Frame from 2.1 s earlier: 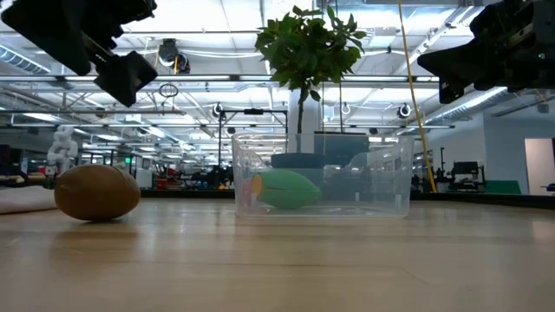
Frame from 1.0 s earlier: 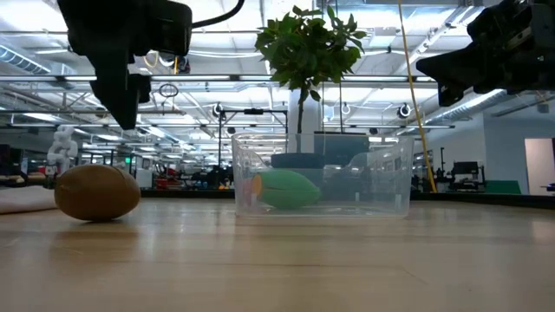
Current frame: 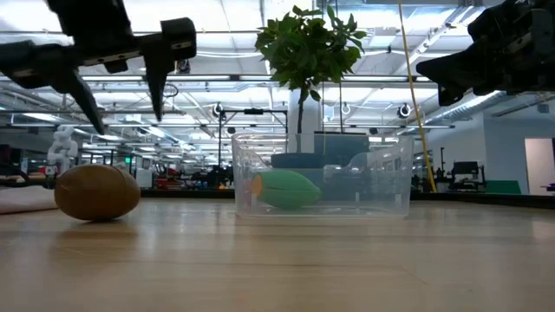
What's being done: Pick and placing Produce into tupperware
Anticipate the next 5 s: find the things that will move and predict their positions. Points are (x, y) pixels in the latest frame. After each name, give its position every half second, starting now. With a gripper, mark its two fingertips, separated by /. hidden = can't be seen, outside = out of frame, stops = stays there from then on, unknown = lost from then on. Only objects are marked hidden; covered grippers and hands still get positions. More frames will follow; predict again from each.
brown toy kiwi: (97, 192) (97, 192) (97, 192) (97, 192) (97, 192) (100, 192) (98, 193) (106, 186) (123, 173) (140, 160) (173, 104)
robot's left gripper: (158, 120)/(103, 134) (163, 103)/(109, 126) (139, 143)/(78, 157) (152, 150)/(77, 171) (143, 144)/(82, 170) (134, 172)/(71, 192) (145, 185)/(79, 205) (142, 210)/(83, 223) (139, 212)/(97, 221) (180, 172)/(137, 189) (229, 81)/(186, 92)

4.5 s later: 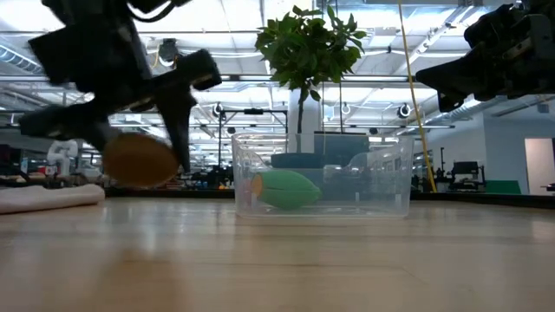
brown toy kiwi: (140, 160) (173, 104) (207, 48) (224, 9) (217, 0) (207, 1) (192, 3) (171, 8) (162, 18) (160, 31) (166, 24)
robot's left gripper: (180, 172)/(137, 189) (229, 81)/(186, 92) (247, 60)/(219, 44) (253, 35)/(232, 17) (226, 0)/outside (220, 6)/outside (215, 20)/outside (193, 24)/(180, 3) (183, 52)/(168, 33) (182, 53)/(167, 34) (184, 57)/(172, 37)

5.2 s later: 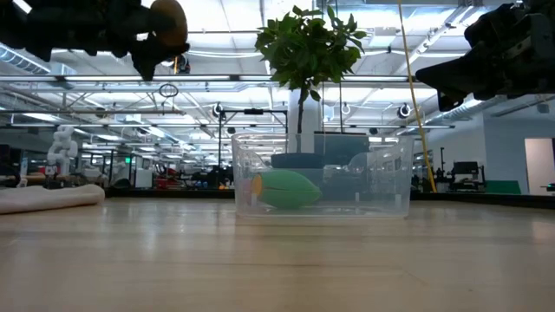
brown toy kiwi: (168, 22) (211, 7) hidden hidden hidden hidden (300, 23) (309, 42) (323, 69) (341, 98) (357, 121)
robot's left gripper: (189, 45)/(177, 23) (225, 25)/(214, 3) (266, 9)/outside outside outside outside (310, 50)/(301, 33) (307, 60)/(298, 46) (328, 96)/(318, 86) (345, 124)/(326, 124) (359, 143)/(339, 146)

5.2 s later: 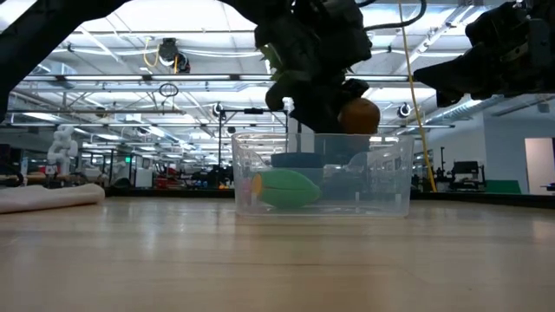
brown toy kiwi: (359, 120) (356, 146) (349, 156) (344, 176) (347, 185) (348, 185) (348, 185) (345, 187) (341, 188) (334, 188) (326, 188)
green toy corn with yellow end: (286, 189) (286, 189) (286, 189) (283, 188) (283, 189) (285, 190) (286, 190) (280, 189) (274, 188) stops
clear plastic container: (323, 175) (323, 175) (323, 175) (323, 175) (324, 175) (324, 175) (325, 175) (317, 175) (308, 175) stops
robot's left gripper: (362, 142)/(343, 147) (361, 163)/(339, 169) (358, 172)/(330, 181) (362, 182)/(328, 194) (362, 198)/(328, 210) (362, 198)/(328, 210) (358, 198)/(328, 210) (358, 199)/(326, 211) (356, 191)/(316, 206) (348, 158)/(310, 172) (349, 145)/(324, 157)

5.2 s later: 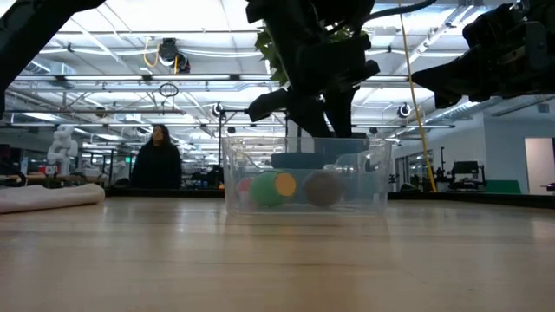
brown toy kiwi: (323, 188) (342, 188) (334, 188) (327, 188) (340, 188) (335, 188) stops
robot's left gripper: (346, 146)/(333, 153) (319, 136)/(318, 136) (277, 46)/(277, 46) outside outside (199, 2)/(199, 2) (181, 47)/(181, 47) (183, 56)/(183, 56) (174, 61)/(174, 61) (167, 94)/(167, 94) (161, 82)/(161, 82)

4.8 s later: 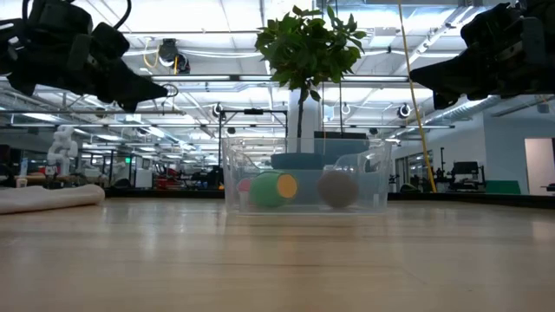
robot's left gripper: (167, 92)/(167, 92) (155, 69)/(155, 69) (167, 84)/(167, 83) (180, 76)/(180, 75) (201, 62)/(201, 61) (231, 81)/(231, 81) (249, 83)/(249, 83) (256, 100)/(256, 100) (255, 112)/(255, 111) (259, 132)/(260, 131) (255, 134)/(255, 134)

